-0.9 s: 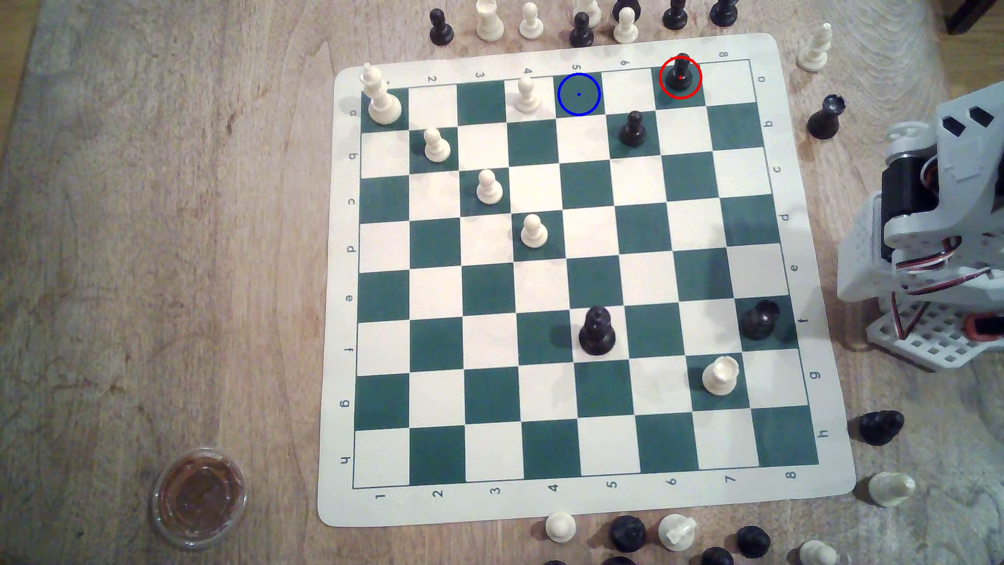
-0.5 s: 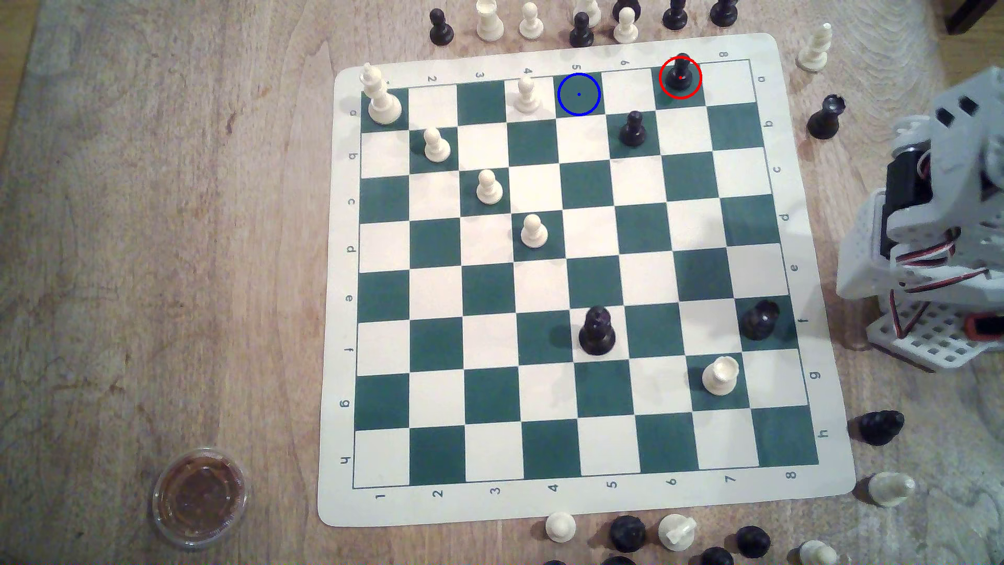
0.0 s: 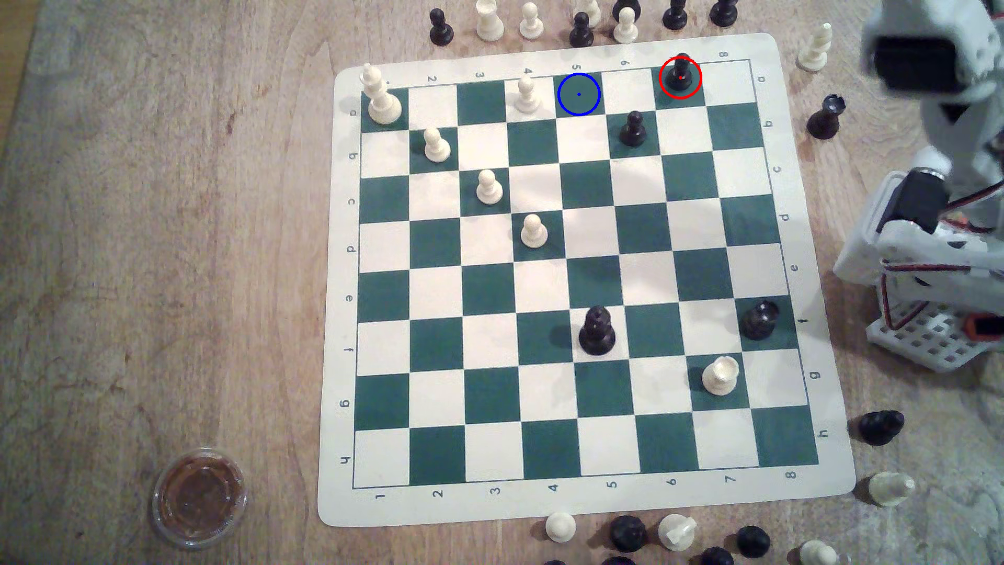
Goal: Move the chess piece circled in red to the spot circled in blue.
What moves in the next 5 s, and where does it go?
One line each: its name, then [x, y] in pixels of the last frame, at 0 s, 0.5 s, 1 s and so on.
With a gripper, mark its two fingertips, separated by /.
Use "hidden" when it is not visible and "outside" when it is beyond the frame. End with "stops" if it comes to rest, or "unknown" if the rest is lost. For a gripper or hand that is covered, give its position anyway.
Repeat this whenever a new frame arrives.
gripper: outside outside [759, 43]/[745, 59] [735, 49]/[714, 69] [702, 61]/[685, 79] [694, 68]/[680, 84] [689, 58]/[675, 75] [679, 54]/[666, 70] [676, 56]/[669, 65] [676, 57]/[671, 63] [675, 15]/[669, 21]

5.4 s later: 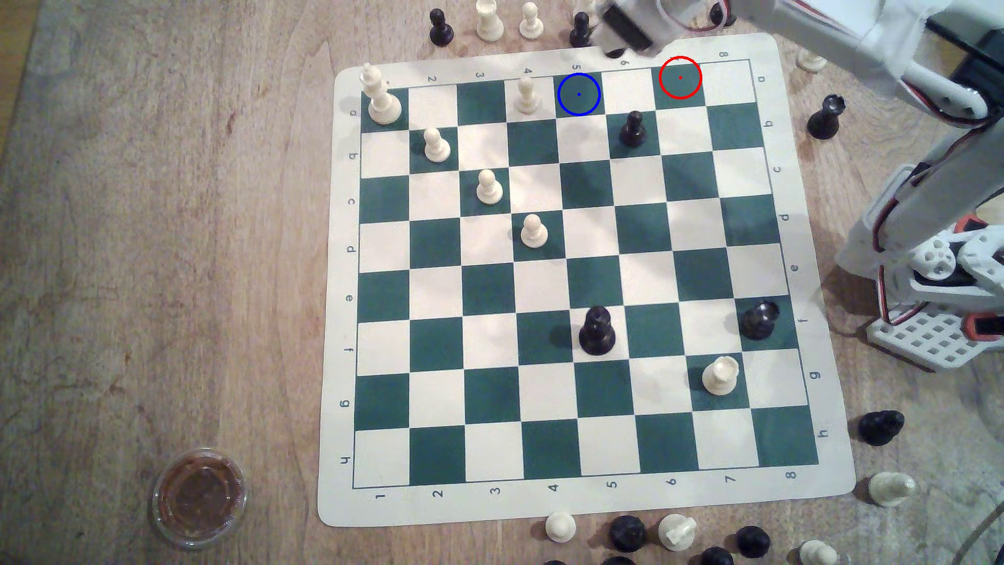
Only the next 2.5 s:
gripper: [609, 34]/[604, 41] [569, 74]/[566, 81] [572, 75]/[568, 82] [572, 75]/[568, 81] [574, 80]/[570, 86] [580, 74]/[567, 95]

